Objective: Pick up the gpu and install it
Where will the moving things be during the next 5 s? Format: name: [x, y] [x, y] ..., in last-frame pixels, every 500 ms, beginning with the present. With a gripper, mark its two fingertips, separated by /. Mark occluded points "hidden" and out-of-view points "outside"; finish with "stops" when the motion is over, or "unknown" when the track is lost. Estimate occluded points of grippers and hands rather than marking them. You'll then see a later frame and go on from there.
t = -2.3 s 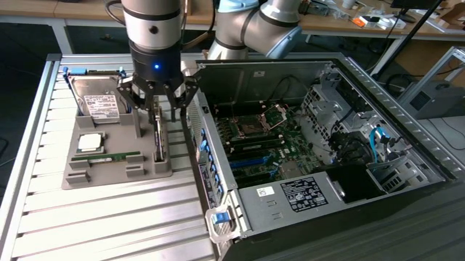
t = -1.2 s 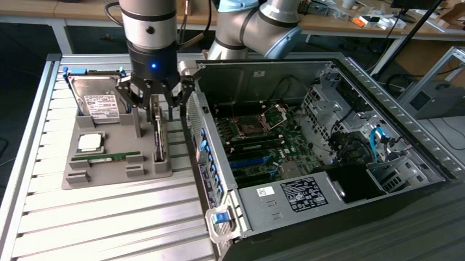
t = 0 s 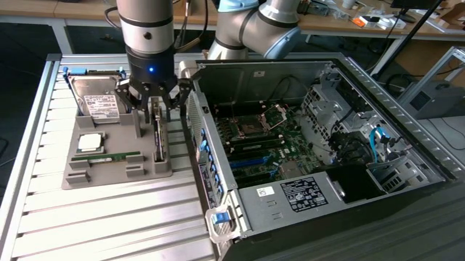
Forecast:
gripper: [167, 119]/[148, 120] [167, 120]/[148, 121] [166, 121]/[148, 122] [166, 123]/[148, 124] [166, 125]/[148, 126] [166, 127]/[148, 128] [166, 129]/[148, 130] [166, 129]/[148, 130] [165, 129]/[150, 130] stops

